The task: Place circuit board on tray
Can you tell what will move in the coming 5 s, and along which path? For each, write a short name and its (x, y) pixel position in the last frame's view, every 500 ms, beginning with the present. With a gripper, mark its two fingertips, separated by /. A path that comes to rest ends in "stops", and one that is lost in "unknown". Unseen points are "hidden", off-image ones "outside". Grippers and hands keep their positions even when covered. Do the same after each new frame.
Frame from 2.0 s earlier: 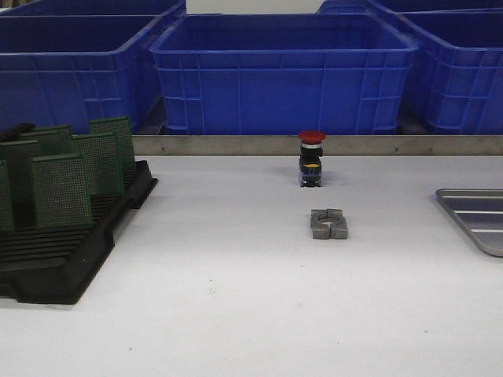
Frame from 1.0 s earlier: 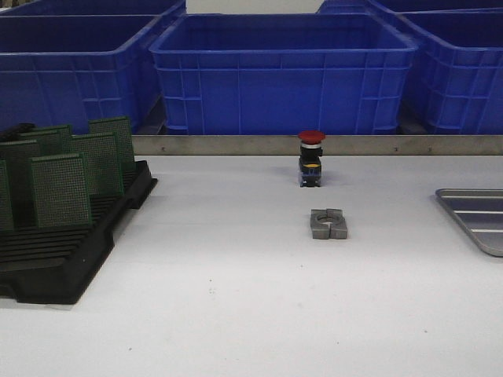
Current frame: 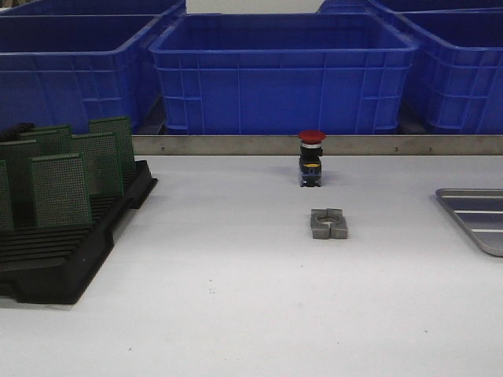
green perforated circuit board: (61, 191) (61, 191) (61, 191) (61, 191) (61, 191) (61, 191) (61, 191) (61, 191) (61, 191) (70, 167) (104, 94)
robot's left gripper: outside outside outside outside (41, 138)/(21, 166) (59, 169)/(40, 197) (66, 191)/(49, 219) (70, 195)/(53, 223) (65, 206)/(57, 219) (65, 190)/(64, 191) (107, 119)/(107, 119)

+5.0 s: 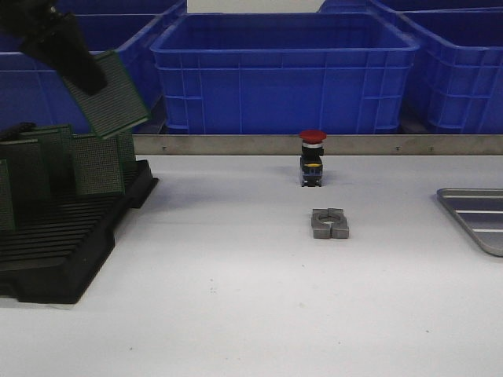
green perforated circuit board: (104, 94) (251, 62) (274, 64) (274, 64) (274, 64) (274, 64) (274, 64) (274, 64) (274, 64) (313, 58) (362, 52)
robot's left gripper: (107, 119)/(107, 119) (256, 100)/(257, 100) (280, 104)/(280, 104) (280, 104)/(280, 104) (280, 104)/(280, 104) (280, 104)/(280, 104) (280, 104)/(280, 104) (280, 104)/(280, 104) (280, 104)/(280, 104) (279, 103)/(281, 105) (276, 98)/(285, 110)
robot's right gripper: outside outside outside outside outside outside (388, 14)/(397, 27) (302, 54)/(310, 62) (257, 88)/(264, 92) (260, 91)/(260, 92) (290, 81)/(290, 81)

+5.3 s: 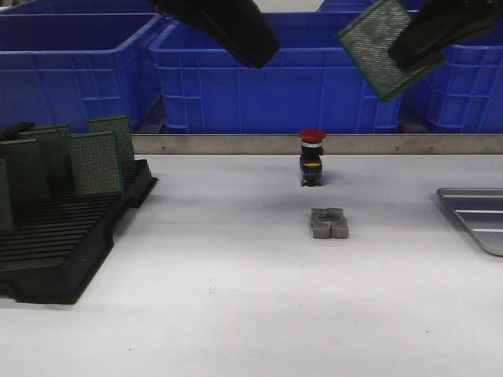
green perforated circuit board: (391, 48) (449, 120) (496, 180) (495, 192) (493, 204) (490, 217) (489, 221) stops
robot's left gripper: (276, 98)/(285, 110) (276, 98)/(285, 110) (276, 98)/(285, 110) (276, 98)/(285, 110) (276, 98)/(285, 110) (276, 98)/(285, 110) (276, 98)/(285, 110) (153, 42)/(150, 65) (91, 96)/(80, 123) (99, 120)/(88, 149) (103, 144)/(93, 173)
robot's right gripper: (384, 72)/(384, 72) (481, 148)/(481, 149) (479, 204)/(480, 205) (479, 207)/(480, 208) (479, 207)/(484, 213) (474, 202)/(497, 223) (478, 200)/(501, 221) stops

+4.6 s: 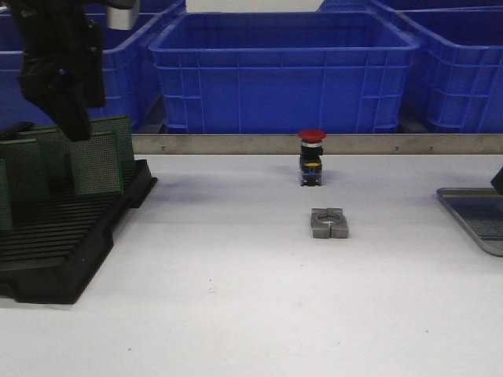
green perforated circuit board: (97, 164) (97, 164) (97, 164) (97, 164) (104, 152) (121, 121) (196, 90) (290, 95) stops
robot's left gripper: (99, 126)/(88, 155) (99, 146)/(89, 175) (97, 156)/(89, 183) (100, 157)/(93, 184) (100, 178)/(97, 189) (109, 157)/(109, 158) (214, 114)/(215, 115) (306, 129)/(307, 129) stops
robot's right gripper: (478, 200)/(501, 221) (478, 200)/(501, 222) (478, 200)/(501, 222) (478, 200)/(501, 221) (478, 200)/(501, 221) (478, 200)/(501, 221) (478, 200)/(501, 221) (468, 187)/(489, 210) (427, 109)/(437, 125) (366, 79)/(370, 84) (328, 97)/(330, 99)

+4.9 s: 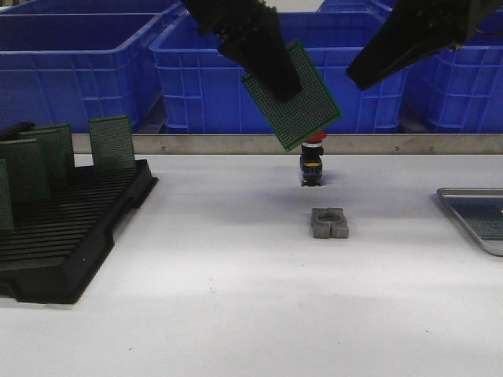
green perforated circuit board: (292, 95) (292, 95) (292, 95) (293, 96) (292, 96) (336, 95) (410, 93) (472, 99) (485, 136) (497, 172) (500, 195)
robot's left gripper: (306, 129)/(307, 129) (306, 129)/(307, 129) (306, 129)/(307, 129) (306, 130)/(306, 130) (306, 131)/(307, 132) (298, 121)/(316, 140) stops
robot's right gripper: (331, 91)/(332, 93) (312, 105)/(314, 106) (296, 127)/(299, 128) (289, 134)/(291, 134) (291, 136)/(292, 136) (290, 134)/(290, 134) (365, 128)/(365, 128) (493, 129)/(494, 129) outside outside (501, 213)/outside

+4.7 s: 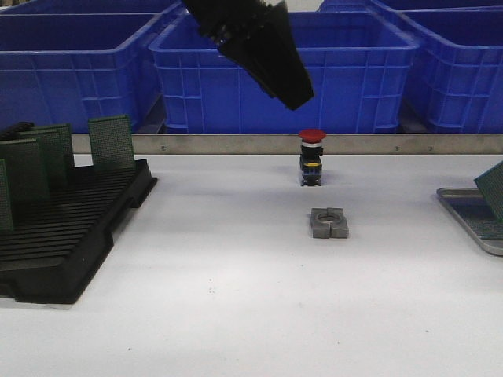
green perforated circuit board: (501, 187) (498, 200) (494, 214) (492, 221) stops
robot's left gripper: (298, 121)/(317, 140) (298, 121)/(317, 140) (298, 121)/(317, 140) (291, 108)/(316, 124) outside outside outside outside outside outside outside
robot's right gripper: outside (499, 211)/outside (490, 201)/outside (482, 175)/outside (430, 62)/(460, 79) outside outside outside outside stops

